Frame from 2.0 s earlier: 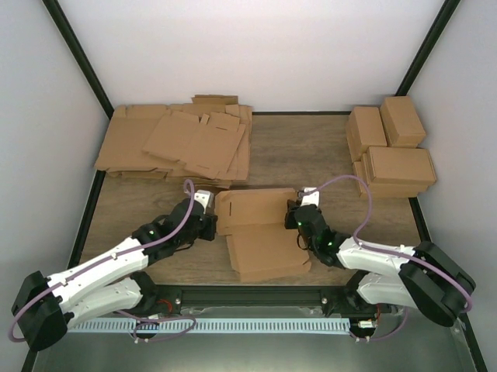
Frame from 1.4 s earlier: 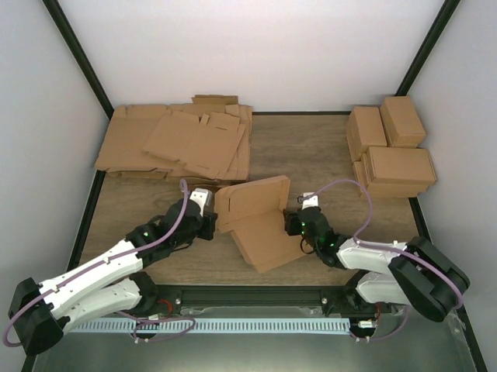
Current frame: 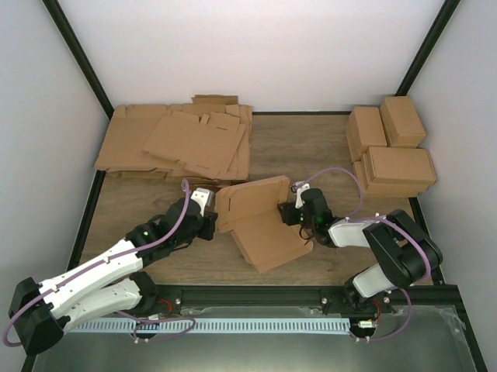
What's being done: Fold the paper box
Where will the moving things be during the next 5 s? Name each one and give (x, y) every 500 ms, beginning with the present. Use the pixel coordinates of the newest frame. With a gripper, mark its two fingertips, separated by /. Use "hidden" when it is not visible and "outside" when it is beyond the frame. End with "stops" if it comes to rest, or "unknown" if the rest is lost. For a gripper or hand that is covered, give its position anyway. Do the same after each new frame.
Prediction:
brown cardboard folding box: (262, 223) (262, 223) (262, 223) (262, 223) (261, 225) (262, 223) (265, 222) (269, 218) (269, 224) (265, 237) (262, 239)
robot's left gripper: (216, 215)/(217, 215) (216, 215)/(217, 215) (216, 215)/(217, 215) (216, 215)/(217, 215) (216, 215)/(217, 215) (216, 215)/(217, 215) (218, 215)/(218, 215) (223, 204)/(224, 204) (221, 205)/(221, 205) (220, 214)/(220, 214) (219, 216)/(219, 216)
robot's right gripper: (279, 205)/(292, 203) (279, 204)/(292, 202) (280, 203)/(294, 201) (279, 207)/(289, 205) (280, 206)/(285, 205) (281, 203)/(286, 202) (284, 203)/(287, 202) (285, 198)/(297, 195) (290, 192)/(311, 183) (268, 197)/(283, 179) (256, 200)/(262, 190)

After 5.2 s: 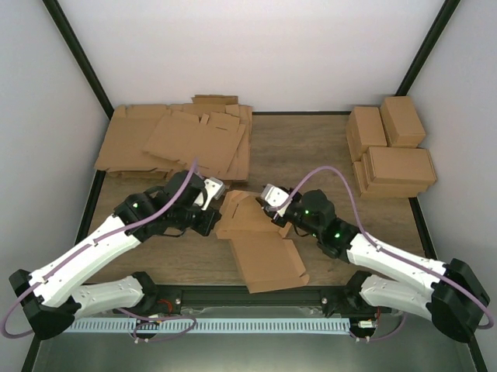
brown cardboard folding box: (262, 239) (254, 239) (249, 221) (255, 205) (265, 212) (269, 216) (267, 213) (267, 215) (266, 218) stops
robot's left gripper: (219, 216)/(220, 216) (220, 215)/(221, 216) (207, 200)/(228, 213) (194, 192)/(219, 204) (209, 195)/(232, 200) (218, 197)/(239, 200) (207, 193)/(226, 188) (218, 200)/(235, 196) (227, 199)/(240, 195) (230, 193)/(245, 195) (245, 188)/(266, 201)
robot's right gripper: (257, 198)/(263, 187) (260, 194)/(261, 192) (267, 184)/(267, 184) (286, 178)/(287, 178) (291, 192)/(291, 192) (297, 196)/(297, 196) (294, 194)/(295, 194) (292, 195)/(292, 195) (292, 198)/(293, 198) stops

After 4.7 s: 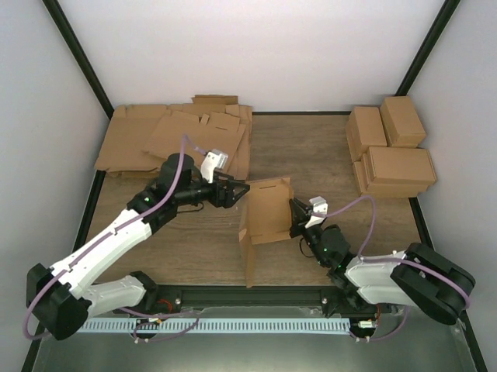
brown cardboard folding box: (265, 219) (265, 219) (268, 219) (271, 221) (262, 220) (248, 213) (246, 211) (249, 212) (249, 210) (244, 210) (240, 214)
robot's left gripper: (234, 178)/(249, 187) (242, 210)/(268, 224) (240, 224)/(259, 231) (242, 230)/(249, 234) (227, 219)/(228, 220) (215, 210)/(215, 211) (218, 212)/(218, 212) (219, 211)/(220, 212) (220, 213)/(222, 214) (213, 211)/(228, 218) (197, 179)/(223, 186)
robot's right gripper: (291, 200)/(293, 199) (292, 200)/(294, 199) (291, 200)/(293, 199) (292, 203)/(300, 200) (290, 204)/(311, 198) (268, 190)/(288, 176) (264, 180)/(279, 168) (262, 175)/(273, 165) (263, 176)/(269, 170) (261, 178)/(263, 175) (258, 182)/(260, 179)

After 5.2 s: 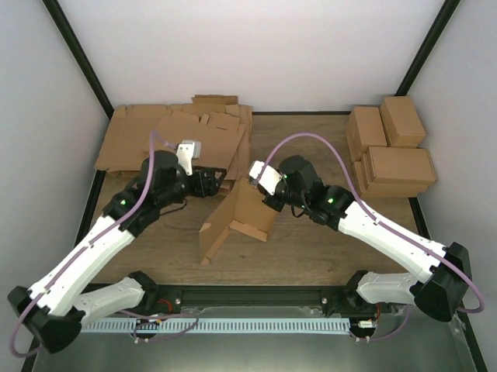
brown cardboard folding box: (240, 215) (239, 217) (238, 218) (238, 220) (239, 222) (238, 223) (241, 223) (243, 223) stops
robot's left gripper: (206, 169)/(226, 172) (224, 180)/(233, 181) (218, 176)/(224, 175) (225, 186)/(230, 185) (232, 190)/(237, 189) (231, 189)/(235, 189) (226, 192)/(230, 193) (228, 198)/(232, 199) (226, 200)/(230, 201) (225, 202)/(230, 203) (226, 205)/(231, 206)
robot's right gripper: (257, 183)/(258, 180) (254, 186)/(256, 181) (251, 186)/(254, 181) (251, 187)/(253, 182) (250, 188)/(252, 183) (247, 188)/(253, 178) (261, 197)/(269, 187) (289, 208)/(303, 203) (280, 210)/(295, 209) (276, 206)/(291, 205) (273, 208)/(287, 207)

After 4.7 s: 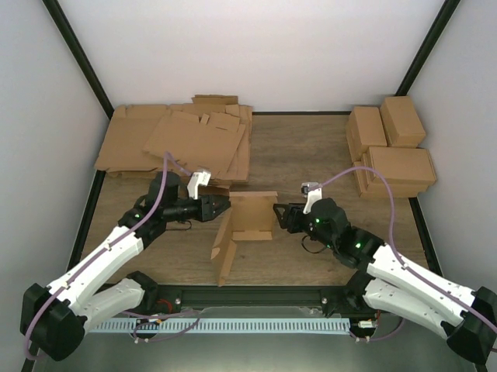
brown cardboard folding box: (242, 227) (244, 228) (245, 228) (245, 228) (246, 229) (248, 230) (256, 231) (255, 232) stops
robot's left gripper: (225, 203)/(230, 204) (227, 205)/(231, 206) (228, 206)/(232, 207) (228, 205)/(233, 206) (229, 207)/(233, 208) (229, 209)/(233, 211) (229, 211)/(233, 213) (229, 211)/(234, 213) (230, 207)/(238, 210) stops
robot's right gripper: (274, 206)/(289, 205) (273, 210)/(287, 208) (272, 212)/(287, 208) (274, 207)/(292, 200) (276, 200)/(293, 187) (241, 194)/(255, 180) (243, 201)/(254, 189) (253, 196)/(269, 183) (259, 202)/(273, 191) (259, 206)/(271, 195) (262, 203)/(275, 191)

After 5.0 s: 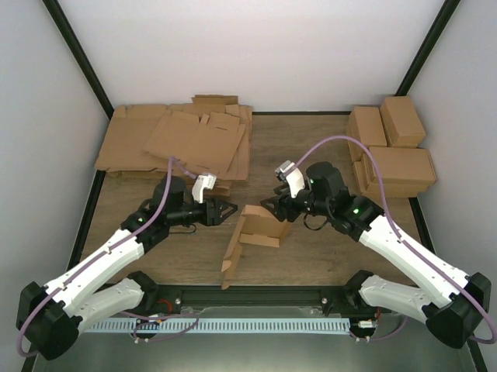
brown cardboard folding box: (255, 236) (255, 238) (255, 238) (252, 238) (250, 238) (248, 238) (248, 238) (251, 239) (236, 244) (232, 216) (233, 212)
robot's left gripper: (228, 205)/(237, 207) (230, 206)/(238, 208) (231, 207)/(239, 209) (231, 207)/(239, 209) (229, 207)/(240, 210) (227, 205)/(243, 213) (229, 214)/(246, 222) (237, 215)/(252, 220) (218, 196)/(235, 199) (187, 185)/(207, 187) (195, 203)/(216, 205)
robot's right gripper: (262, 202)/(275, 190) (263, 207)/(276, 193) (262, 205)/(275, 192) (262, 212)/(274, 198) (263, 214)/(274, 202) (259, 219)/(269, 205) (257, 223)/(265, 208) (257, 215)/(263, 204) (264, 213)/(265, 210) (263, 211)/(265, 210) (264, 220)/(269, 218)

